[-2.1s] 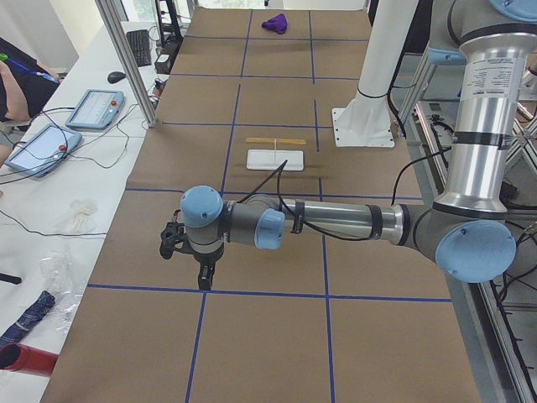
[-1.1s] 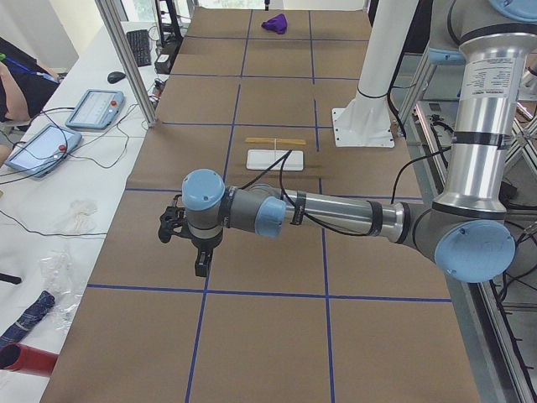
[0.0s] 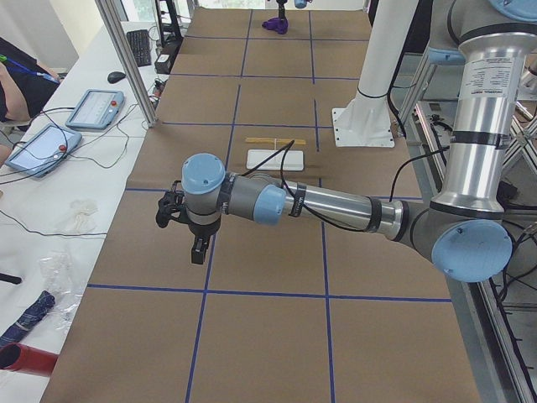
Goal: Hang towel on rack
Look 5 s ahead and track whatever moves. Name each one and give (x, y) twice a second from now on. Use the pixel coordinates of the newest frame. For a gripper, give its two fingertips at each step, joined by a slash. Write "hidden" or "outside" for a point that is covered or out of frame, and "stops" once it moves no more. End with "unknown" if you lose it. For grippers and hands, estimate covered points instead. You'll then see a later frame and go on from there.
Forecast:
purple towel: (276, 25) (276, 25) (274, 25) (264, 24) (252, 23) (241, 22) (247, 48) (253, 73) (267, 82) (271, 84) (275, 86)
robot's left gripper: (200, 259)/(209, 231) (200, 258)/(208, 229) (198, 255)/(207, 227) (193, 251)/(203, 223) (184, 241)/(197, 215) (179, 211)/(191, 186) (186, 173)/(192, 149) (209, 144)/(208, 121) (234, 117)/(227, 95) (247, 105)/(239, 84) (259, 101)/(252, 80)
robot's right gripper: (282, 29)/(281, 23) (283, 30)/(281, 24) (279, 28)/(279, 28) (268, 19)/(268, 18) (251, 8)/(251, 8) (238, 23)/(238, 23) (244, 48)/(243, 47) (259, 62)/(258, 62) (272, 70)/(271, 70) (277, 73)/(277, 73) (280, 73)/(279, 73)

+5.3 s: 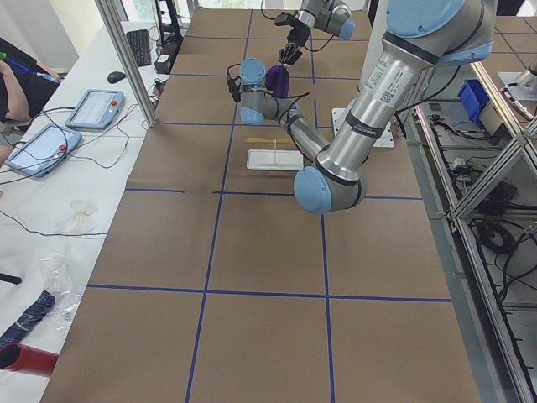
purple towel: (278, 86) (277, 96) (276, 106) (275, 115) (263, 110) (249, 104) (252, 99) (271, 100) (282, 111) (284, 127) (282, 139)
robot's left gripper: (262, 100)/(255, 81) (261, 93)/(258, 85) (259, 89)/(259, 89) (255, 88)/(255, 88) (252, 81)/(252, 80) (242, 65)/(241, 65) (245, 65)/(245, 64) (264, 75)/(263, 74) (273, 97)/(273, 97) (269, 121)/(269, 120) (261, 138)/(260, 135)
robot's right gripper: (280, 74)/(279, 74) (280, 73)/(280, 73) (281, 74)/(280, 74) (287, 74)/(280, 74) (299, 68)/(288, 68) (287, 57)/(280, 54) (273, 48)/(269, 40) (266, 36)/(263, 27) (263, 28)/(259, 20) stops

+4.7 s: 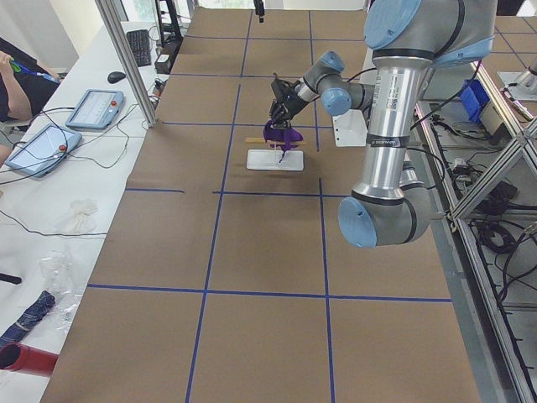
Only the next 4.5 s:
purple towel: (283, 136) (281, 141) (279, 145) stops
robot's left gripper: (266, 129)/(266, 129) (255, 146)/(251, 136) (233, 163)/(232, 146) (205, 205)/(214, 187) (207, 258)/(219, 234) (220, 283)/(228, 253) (223, 286)/(230, 257) stops
robot's right gripper: (262, 26)/(259, 19) (261, 22)/(257, 15) (260, 14)/(256, 7) (267, 10)/(265, 4) stops

